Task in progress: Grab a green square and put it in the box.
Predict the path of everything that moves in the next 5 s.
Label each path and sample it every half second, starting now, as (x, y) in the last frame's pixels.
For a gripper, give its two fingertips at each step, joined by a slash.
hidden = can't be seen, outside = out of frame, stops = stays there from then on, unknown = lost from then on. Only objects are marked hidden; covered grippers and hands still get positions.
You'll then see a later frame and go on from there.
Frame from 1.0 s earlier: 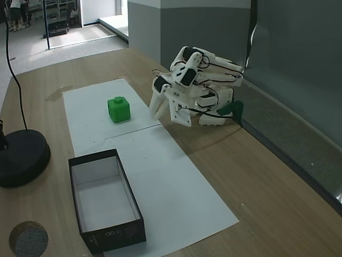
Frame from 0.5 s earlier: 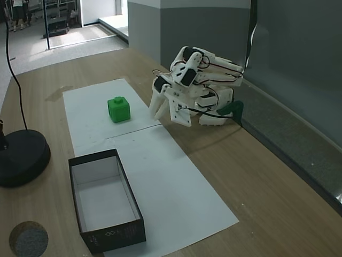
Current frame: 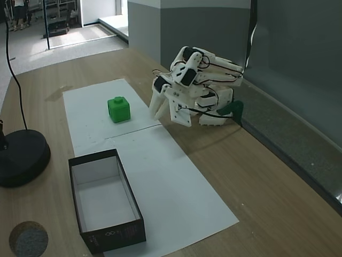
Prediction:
green cube block: (119, 110) (119, 110) (119, 110) (119, 110) (119, 110) (119, 110) (119, 110) (119, 110) (112, 106) (91, 93) (97, 132)
gripper: (153, 120)/(153, 120) (153, 120)/(153, 120) (153, 120)/(153, 120) (161, 127)/(161, 127) (125, 90)/(122, 87) (134, 90)/(117, 79) (134, 102)/(111, 99) (129, 110)/(107, 111) (118, 116)/(105, 116) (96, 90)/(81, 82) (97, 144)/(83, 140)

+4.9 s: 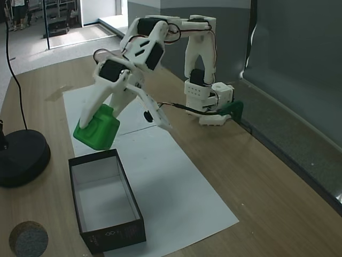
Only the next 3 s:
green cube block: (97, 127) (99, 153) (99, 173) (99, 185) stops
gripper: (97, 134)/(83, 129) (103, 159)/(83, 156) (105, 146)/(93, 144) (152, 4)/(152, 4) (163, 38)/(163, 38) (143, 74)/(143, 74) (139, 115)/(139, 115)

